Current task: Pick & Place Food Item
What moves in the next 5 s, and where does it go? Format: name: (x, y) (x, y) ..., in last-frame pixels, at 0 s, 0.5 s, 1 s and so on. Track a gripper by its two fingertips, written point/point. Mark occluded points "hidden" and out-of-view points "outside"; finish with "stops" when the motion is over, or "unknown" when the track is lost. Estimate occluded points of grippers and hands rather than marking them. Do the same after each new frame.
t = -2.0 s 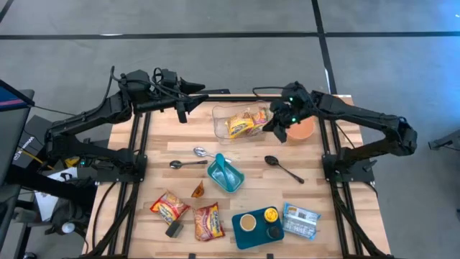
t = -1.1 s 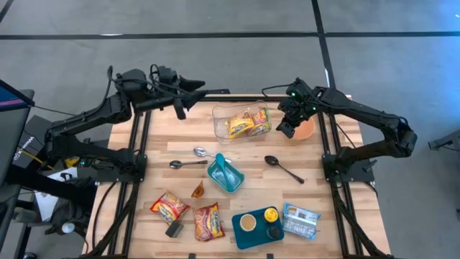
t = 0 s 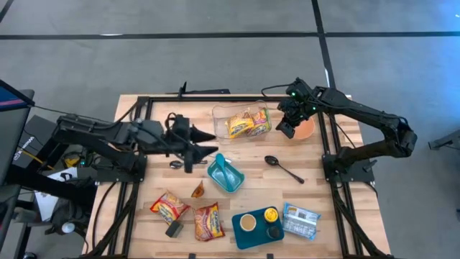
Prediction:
orange snack pouch: (198, 190) (198, 190) (198, 190) (198, 190) (198, 190) (198, 190) (198, 190) (198, 190) (198, 190) (198, 190) (207, 180)
robot's left gripper: (217, 136)/(219, 146) (194, 145)/(201, 150) (190, 162)/(198, 166) (196, 178)/(204, 183) (197, 180)/(206, 185) (192, 183)/(201, 188) (194, 184)/(203, 189) (195, 185)/(202, 188) (197, 186)/(199, 187) (198, 186)/(198, 186) (205, 181)/(205, 181)

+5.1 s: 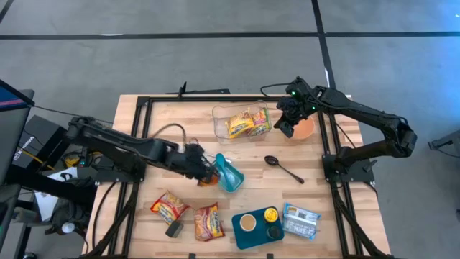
orange snack pouch: (208, 178) (223, 142) (232, 145) (239, 162) (245, 180) (250, 198) (253, 222) (249, 228) (246, 227) (243, 233) (244, 236)
robot's left gripper: (208, 174)/(208, 174) (218, 141)/(218, 141) (230, 144)/(230, 144) (249, 167)/(249, 167) (244, 188)/(244, 188) (245, 201)/(245, 201) (249, 223)/(249, 223) (247, 229)/(247, 229) (244, 229)/(244, 229) (239, 235)/(239, 235) (241, 238)/(241, 238)

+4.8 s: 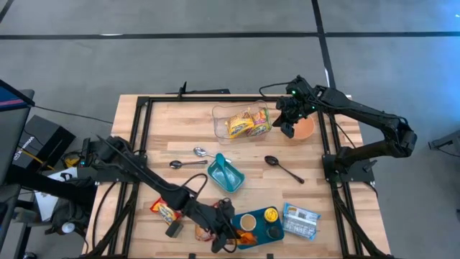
orange snack pouch: (243, 237) (246, 235) (249, 234) (252, 233) (255, 236) (252, 236) (248, 235) (247, 235) (248, 236) (249, 236) (251, 237)
robot's left gripper: (240, 239)/(240, 239) (242, 234)/(242, 234) (241, 234)/(241, 234) (246, 236)/(246, 236) (257, 236)/(257, 236) (249, 232)/(249, 232) (244, 234)/(244, 234) stops

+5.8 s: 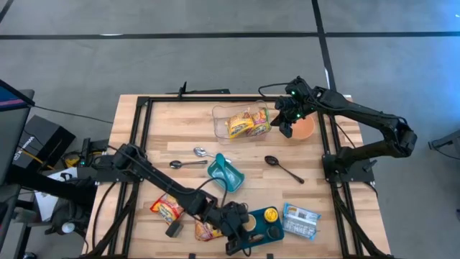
robot's left gripper: (247, 234)/(247, 238) (253, 223)/(253, 225) (249, 186)/(249, 186) (224, 190)/(224, 190) (172, 209)/(172, 209) (169, 210)/(169, 210) (176, 231)/(176, 231) (169, 231)/(169, 231) (168, 229)/(168, 229) (166, 228)/(172, 229) (166, 228)/(177, 232)

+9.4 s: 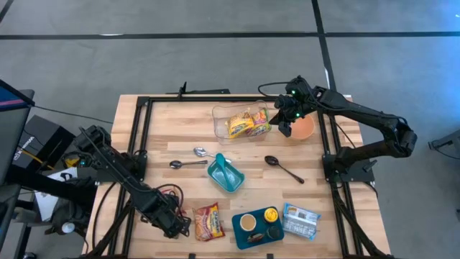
dark green carton: (173, 229) (173, 230) (172, 230) (186, 212) (208, 179) (234, 155) (248, 156) (256, 158) (259, 161) stops
robot's left gripper: (167, 229)/(174, 230) (167, 228)/(174, 230) (167, 229)/(173, 231) (180, 211)/(185, 212) (201, 177)/(205, 180) (230, 151)/(232, 156) (244, 154)/(246, 159) (255, 159)/(257, 164) stops
robot's right gripper: (269, 123)/(269, 123) (269, 123)/(269, 122) (269, 122)/(269, 122) (269, 122)/(269, 122) (269, 123)/(269, 122) (269, 127)/(269, 126) (273, 131)/(273, 130) (272, 148)/(272, 147) (268, 155)/(266, 150) (266, 161)/(262, 150) (263, 169)/(259, 158)

